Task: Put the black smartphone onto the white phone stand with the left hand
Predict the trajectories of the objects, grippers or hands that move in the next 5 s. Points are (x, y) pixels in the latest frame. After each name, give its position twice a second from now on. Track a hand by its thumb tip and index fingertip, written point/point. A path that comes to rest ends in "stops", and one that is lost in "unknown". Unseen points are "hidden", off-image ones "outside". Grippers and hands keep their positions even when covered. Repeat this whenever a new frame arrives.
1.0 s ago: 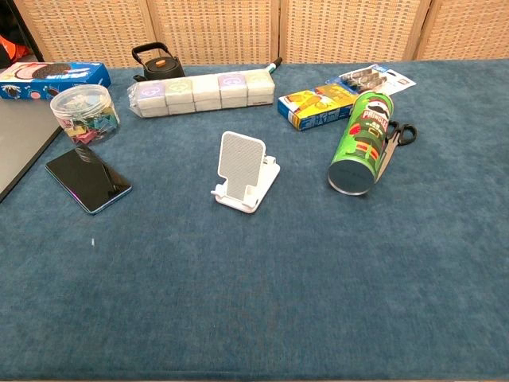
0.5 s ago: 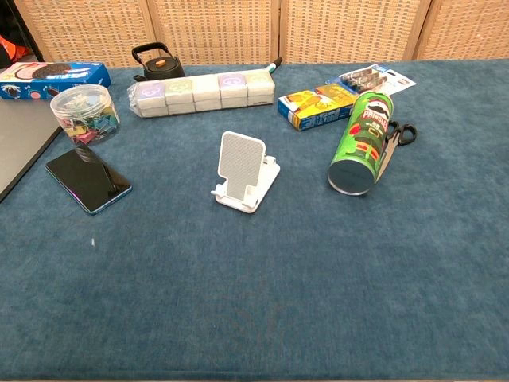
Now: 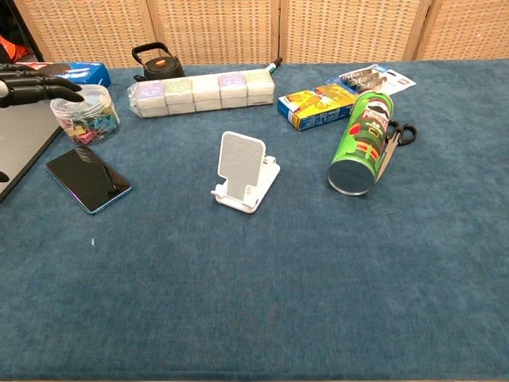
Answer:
black smartphone: (88, 179) (88, 179) (88, 179) (88, 180) (85, 177) (84, 152) (114, 75) (189, 60) (250, 79) (254, 100) (249, 111)
left robot hand: (7, 178)/(83, 99) (42, 198)/(112, 128) (56, 208)/(127, 146) (60, 213)/(130, 160) (64, 207)/(121, 166) (73, 176)/(116, 141) (98, 95)/(146, 55) (157, 60)/(212, 29) (219, 57)/(280, 33) (225, 86)/(286, 66) (221, 99)/(283, 83)

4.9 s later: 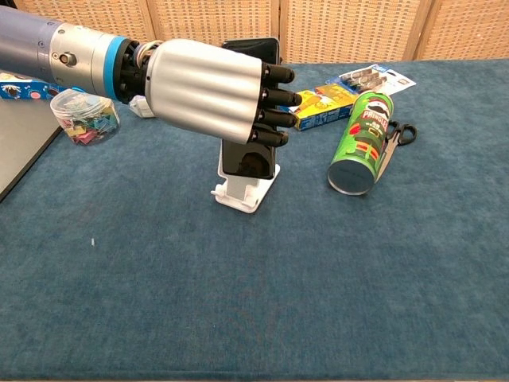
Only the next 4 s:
black smartphone: (250, 110) (248, 116) (244, 122) (245, 130) (245, 135) (243, 139) stops
left robot hand: (221, 97)/(283, 80) (220, 106)/(283, 93) (217, 113)/(279, 102) (218, 123)/(280, 114) (218, 129)/(280, 120) (217, 134)/(281, 126) (211, 133)/(307, 129) (195, 116)/(309, 108) (102, 45)/(222, 21)

